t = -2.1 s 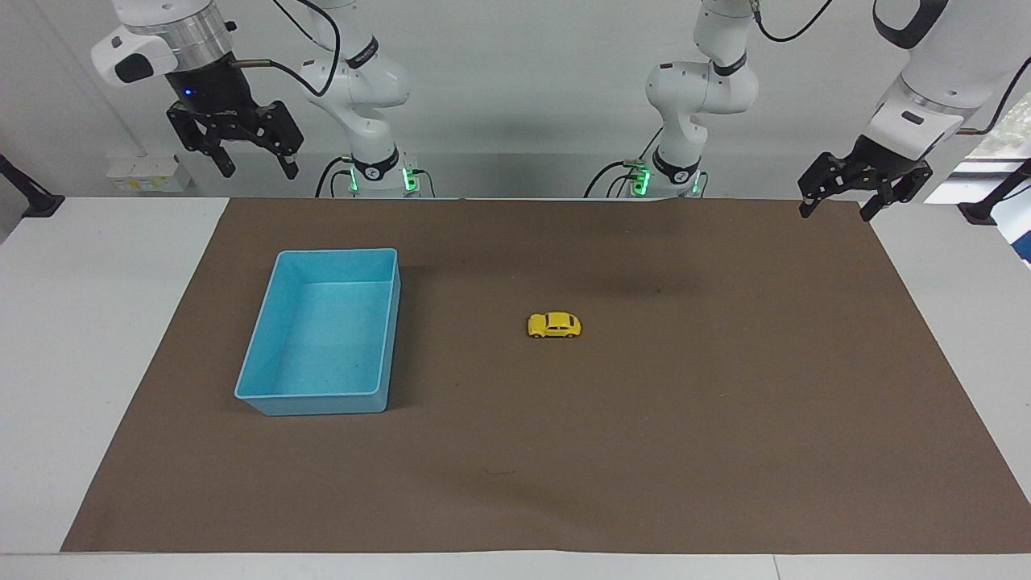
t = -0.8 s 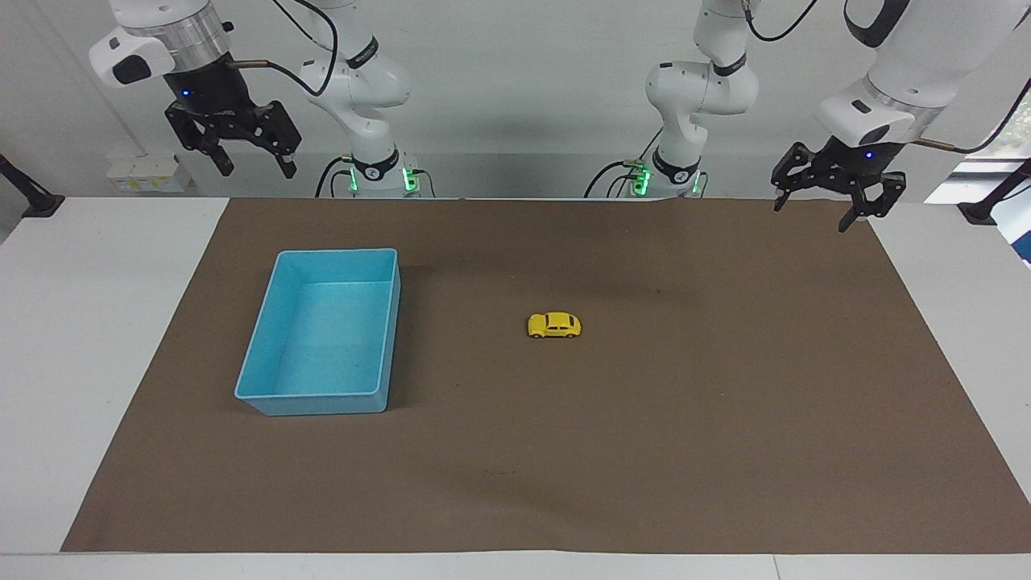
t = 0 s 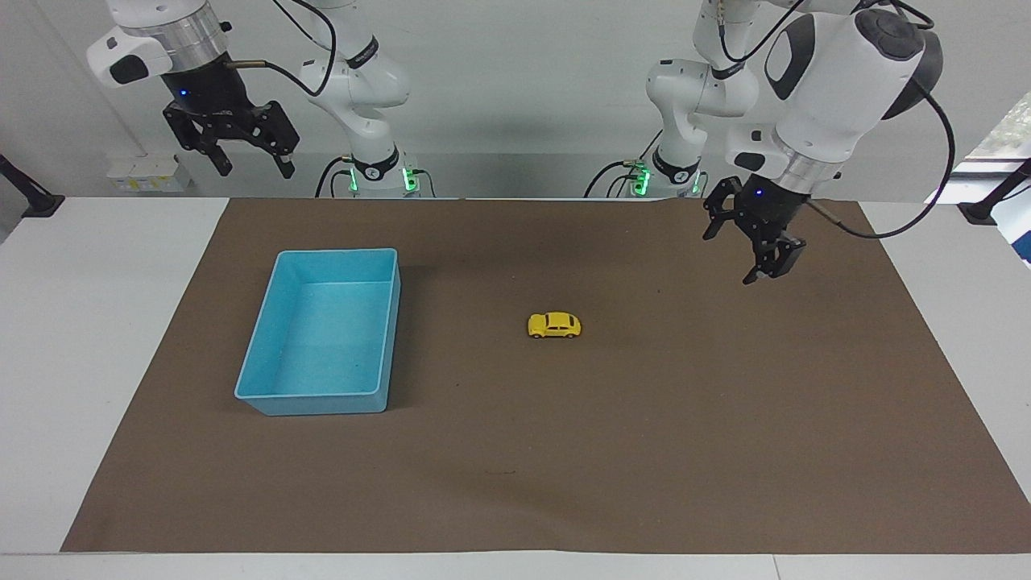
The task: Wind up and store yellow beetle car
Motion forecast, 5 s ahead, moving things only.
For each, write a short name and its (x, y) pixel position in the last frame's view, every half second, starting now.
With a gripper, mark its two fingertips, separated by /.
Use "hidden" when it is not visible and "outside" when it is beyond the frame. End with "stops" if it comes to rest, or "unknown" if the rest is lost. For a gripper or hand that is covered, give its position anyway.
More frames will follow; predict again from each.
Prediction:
yellow beetle toy car: (554, 325) (554, 325) (554, 325) (554, 325) (554, 325) (554, 325) (554, 325) (565, 327) (608, 335) (634, 338) (658, 342)
robot's left gripper: (720, 235)/(760, 274) (664, 264)/(689, 306) (606, 295)/(618, 335) (568, 298)/(575, 334) (549, 304)/(556, 336) (547, 306)/(556, 337) (548, 317)/(553, 332) (568, 323)/(572, 339) (601, 329)/(605, 346) (632, 333)/(637, 350) (658, 336)/(662, 353)

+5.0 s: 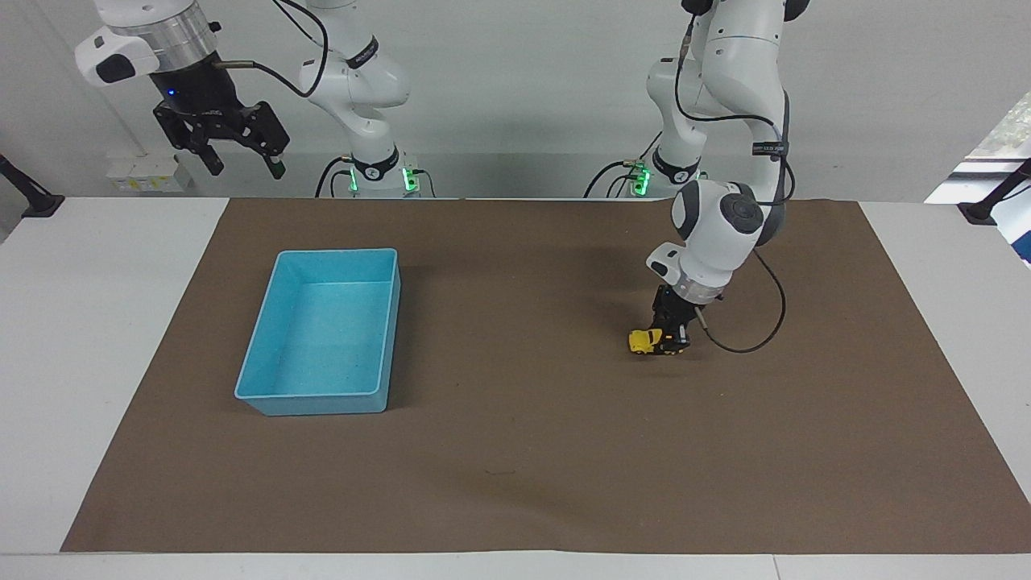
yellow beetle toy car: (657, 342) (672, 343) (580, 338) (422, 329) stops
robot's left gripper: (657, 336)/(662, 353) (667, 332)/(673, 354) (687, 294)/(711, 331) (729, 288)/(780, 313) (762, 261)/(817, 269) (836, 218)/(891, 220) (829, 216)/(882, 215) (827, 213)/(879, 212) (812, 207)/(867, 208) stops
robot's right gripper: (220, 170)/(278, 174) (220, 170)/(278, 174) (220, 170)/(278, 174) (225, 171)/(283, 174) (229, 165)/(287, 166) (241, 167)/(303, 157) (290, 186)/(340, 156) (348, 230)/(373, 191) (388, 268)/(402, 229) (399, 306)/(409, 267) (409, 329)/(418, 292)

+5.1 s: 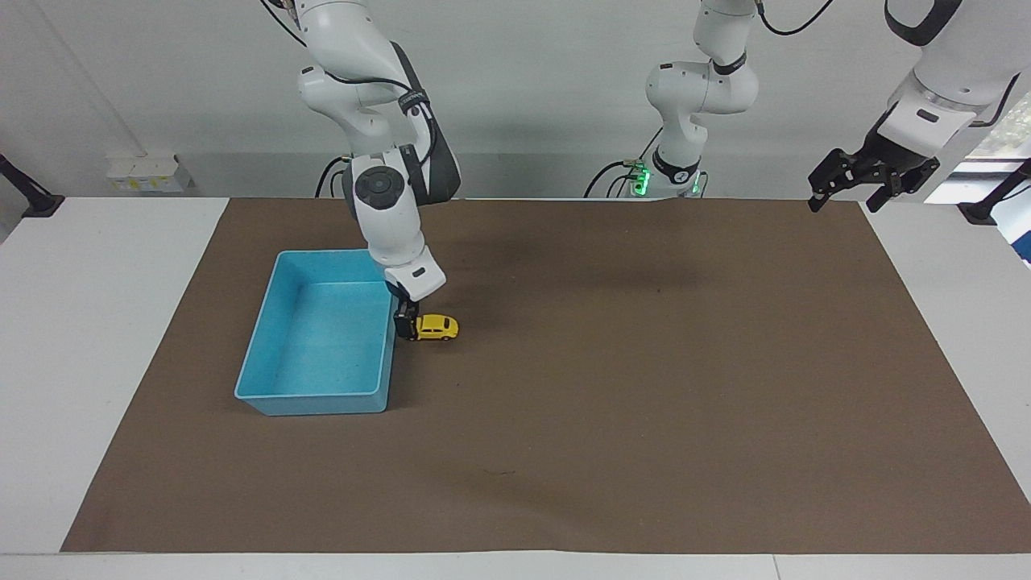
yellow beetle toy car: (430, 327) (430, 327) (432, 327) (444, 326) (435, 309) (382, 301) (327, 309) (327, 316) (338, 325) stops
robot's right gripper: (411, 334)/(420, 297) (434, 341)/(439, 308) (435, 337)/(437, 320) (450, 336)/(452, 319) (442, 315)/(446, 297) (385, 311)/(389, 292) (325, 318)/(330, 298) (331, 326)/(335, 308) (338, 337)/(343, 313) (327, 334)/(337, 295) (318, 309)/(338, 269)

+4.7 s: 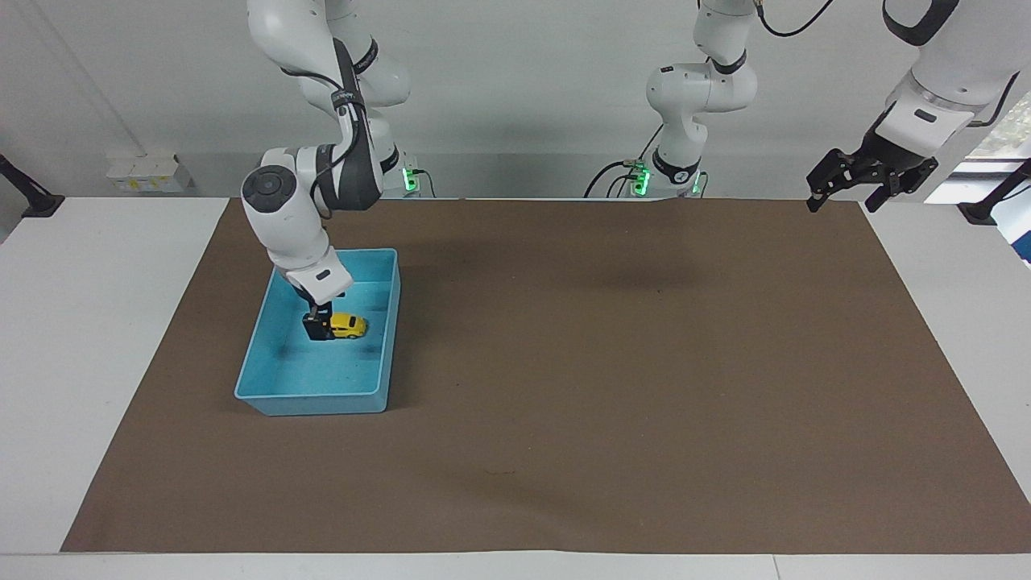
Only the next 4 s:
robot's right gripper: (322, 325)/(336, 285) (311, 292)/(337, 253) (289, 253)/(339, 225) (287, 240)/(344, 228) (264, 218)/(320, 216) (244, 206)/(303, 207) (243, 208)/(302, 209) (233, 204)/(292, 207) (230, 200)/(289, 203)

